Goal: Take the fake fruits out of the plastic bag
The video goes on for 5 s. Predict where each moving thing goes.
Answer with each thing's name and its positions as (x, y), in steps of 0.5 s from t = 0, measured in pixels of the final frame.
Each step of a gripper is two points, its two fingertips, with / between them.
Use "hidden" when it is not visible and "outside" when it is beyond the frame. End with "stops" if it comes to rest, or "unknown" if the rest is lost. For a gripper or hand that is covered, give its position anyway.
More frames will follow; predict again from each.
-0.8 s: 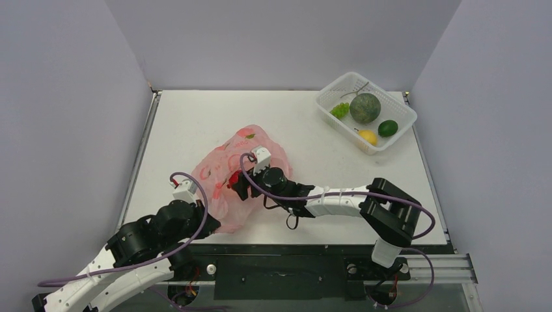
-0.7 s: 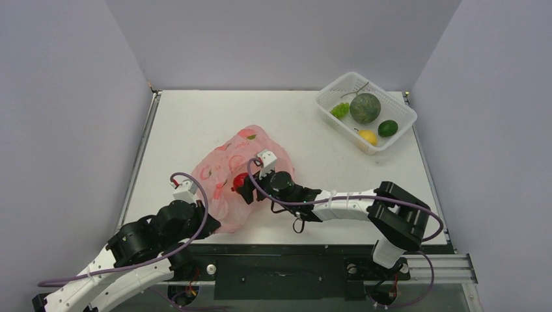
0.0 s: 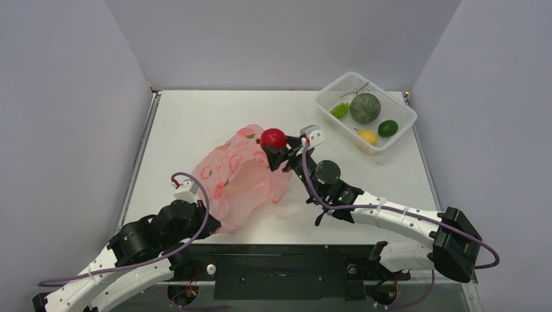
red pomegranate: (273, 140) (316, 93) hidden hidden hidden (341, 97) stops
left gripper: (220, 222)/(222, 226) (220, 222)/(222, 226) (221, 222)/(223, 226) (222, 222)/(223, 226) (222, 222)/(224, 226) (223, 221)/(225, 225) (225, 219)/(227, 222) (232, 214)/(233, 217) (234, 217)/(236, 221) (248, 221)/(250, 225) (254, 225)/(256, 229)
right gripper: (263, 149)/(282, 135) (304, 94)/(325, 87) (330, 88)/(349, 88) (330, 93)/(350, 90) (331, 94)/(352, 90) (325, 92)/(346, 92) (265, 144)/(285, 131) (242, 181)/(257, 168) (236, 185)/(246, 169) (241, 178)/(246, 161) (251, 174)/(259, 161)

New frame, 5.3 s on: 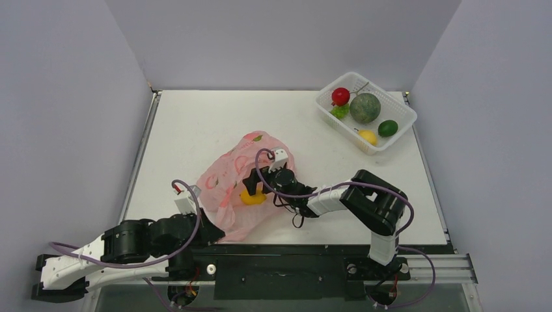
yellow lemon: (253, 196) (253, 196) (255, 196) hidden hidden hidden hidden hidden (353, 125) stops
pink plastic bag: (244, 185) (245, 186) (250, 183) (254, 174) (257, 163) (260, 154) stops
left gripper: (223, 232)/(225, 235) (225, 232)/(227, 236) (228, 231)/(230, 234) (230, 220)/(232, 223) (232, 207)/(233, 211) (230, 194)/(231, 198) (210, 182)/(212, 185) (190, 169)/(192, 171) (190, 169)/(193, 171) (161, 165)/(182, 170) (130, 164)/(157, 170)
right gripper: (242, 181)/(255, 169) (236, 194)/(250, 180) (238, 195)/(251, 181) (270, 167)/(283, 156) (309, 131)/(325, 123) (342, 102)/(359, 97) (344, 107)/(361, 102) (346, 113)/(363, 107) (347, 108)/(360, 93) (355, 129)/(373, 106) (388, 167)/(396, 139)

